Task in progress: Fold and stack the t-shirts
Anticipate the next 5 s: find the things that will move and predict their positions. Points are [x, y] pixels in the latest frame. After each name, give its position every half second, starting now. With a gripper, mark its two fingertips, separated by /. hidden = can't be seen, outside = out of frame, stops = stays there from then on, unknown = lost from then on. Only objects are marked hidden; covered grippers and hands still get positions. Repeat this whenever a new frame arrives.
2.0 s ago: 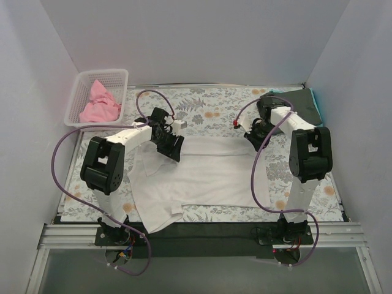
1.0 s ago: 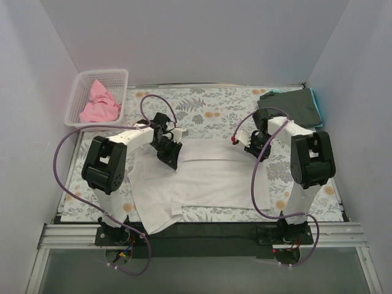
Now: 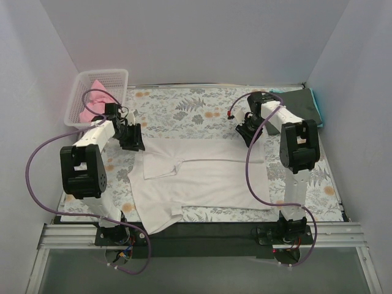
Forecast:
white t-shirt: [194, 178] [194, 178] [194, 178] [193, 178] [193, 178] [193, 174] [192, 153] [192, 145] stops
robot's left gripper: [144, 150]/[148, 146] [147, 152]/[151, 148] [150, 151]/[150, 151] [148, 161]/[148, 161] [144, 143]/[146, 141] [148, 147]/[150, 145] [149, 127]/[150, 126] [151, 117]/[154, 114] [148, 164]/[153, 162] [143, 170]/[148, 171] [144, 170]/[150, 172]
robot's right gripper: [248, 146]/[250, 144] [247, 146]/[249, 144] [248, 146]/[250, 144] [249, 147]/[251, 144] [250, 144]/[251, 141] [252, 146]/[253, 145] [251, 128]/[252, 127] [248, 124]/[251, 120] [254, 165]/[258, 158] [254, 175]/[257, 169] [258, 171]/[259, 169]

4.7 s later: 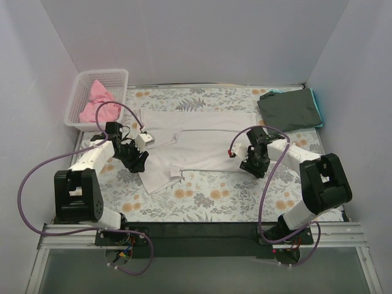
robot's left gripper: [142, 170]/[148, 171] [147, 176]/[152, 178] [147, 182]/[147, 182] [146, 178]/[146, 178] [143, 159]/[143, 159] [144, 143]/[144, 143] [143, 142]/[146, 142] [149, 152]/[155, 153] [149, 161]/[154, 163] [151, 161]/[151, 161] [152, 127]/[152, 127]
robot's right gripper: [257, 176]/[259, 170] [259, 169]/[259, 169] [260, 170]/[260, 170] [261, 169]/[261, 169] [261, 152]/[261, 152] [257, 138]/[257, 138] [255, 140]/[256, 136] [252, 138]/[257, 130] stops

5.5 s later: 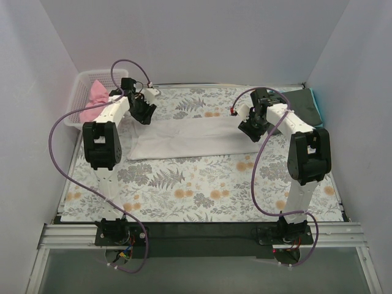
white t-shirt: [193, 138] [193, 138] [192, 146] [192, 147] [192, 145] [190, 150] [192, 148] [195, 142] stops
robot's left gripper: [148, 123]/[154, 123] [150, 137]/[155, 135] [151, 148]/[156, 144] [158, 112]/[164, 108] [159, 116]/[165, 112] [167, 123]/[172, 120] [188, 111]/[193, 109] [189, 115]/[195, 112] [176, 173]/[181, 178] [175, 192]/[179, 200] [175, 196]/[179, 203]
robot's right gripper: [253, 140]/[258, 133] [250, 144]/[253, 141] [250, 172]/[252, 168] [236, 170]/[237, 166] [232, 167]/[232, 166] [220, 193]/[221, 188] [230, 179]/[232, 173] [228, 170]/[230, 162] [222, 179]/[223, 172] [225, 195]/[223, 185] [221, 192]/[220, 186]

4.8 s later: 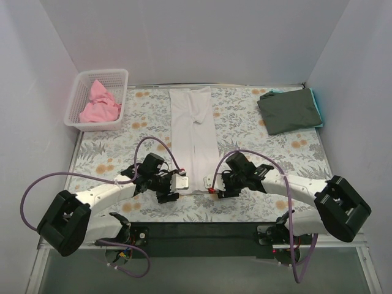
white t-shirt: [195, 142] [195, 143] [195, 140] [194, 134] [194, 129] [193, 125] [193, 124] [193, 124] [193, 124] [193, 125] [191, 134]
robot's left gripper: [175, 195]/[179, 203] [178, 197]/[178, 198] [176, 195]/[176, 195] [178, 168]/[178, 168] [178, 145]/[178, 145] [178, 132]/[178, 132] [169, 129]/[177, 132] [175, 150]/[182, 153] [175, 161]/[181, 165] [178, 159]/[182, 162] [179, 169]/[179, 169]
robot's right gripper: [222, 193]/[221, 185] [219, 188]/[219, 188] [220, 185]/[220, 185] [219, 157]/[219, 157] [216, 139]/[216, 139] [214, 128]/[214, 128] [215, 120]/[217, 115] [214, 135]/[215, 131] [216, 156]/[216, 150] [215, 158]/[215, 155] [216, 159]/[216, 159]

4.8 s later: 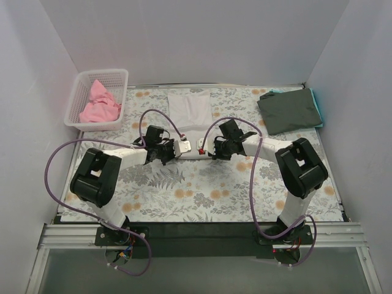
white t-shirt: [192, 126] [190, 148] [193, 157] [191, 152] [190, 147] [191, 144] [192, 141] [192, 141] [191, 141] stops
robot's left gripper: [180, 162]/[180, 162] [177, 180]/[177, 180] [173, 178]/[173, 178] [172, 143]/[172, 143] [175, 136]/[175, 136] [171, 134]/[171, 134] [168, 132]/[170, 131] [166, 121]/[170, 118] [172, 130]/[175, 127] [164, 127]/[168, 122] [200, 151]/[207, 155]
robot's right gripper: [215, 156]/[215, 156] [218, 167]/[218, 167] [219, 166]/[219, 166] [214, 135]/[214, 135] [211, 131]/[211, 131] [209, 119]/[209, 119] [206, 119]/[207, 116] [209, 108]/[213, 101] [205, 147]/[207, 146] [208, 143]/[212, 139] [225, 138]/[234, 138]

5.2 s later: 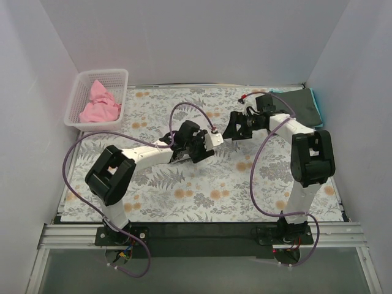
white t-shirt: [189, 140] [188, 139] [189, 140] [190, 141] [192, 139] [197, 134] [202, 130] [225, 126] [252, 115] [271, 103] [277, 102]
robot's left gripper: [203, 153]/[210, 158] [209, 158]/[210, 159] [210, 156]/[210, 156] [212, 148]/[212, 148] [214, 146]/[214, 146] [214, 147]/[214, 147] [196, 136]/[201, 137] [191, 142]/[196, 143] stops
robot's right gripper: [222, 137]/[231, 138] [220, 142]/[229, 147] [213, 138]/[221, 145] [210, 135]/[217, 145] [201, 131]/[206, 141] [203, 138]/[203, 138] [212, 124]/[212, 124] [235, 118]/[235, 118] [260, 105]/[261, 104] [279, 93]/[279, 93] [287, 92]/[288, 92]

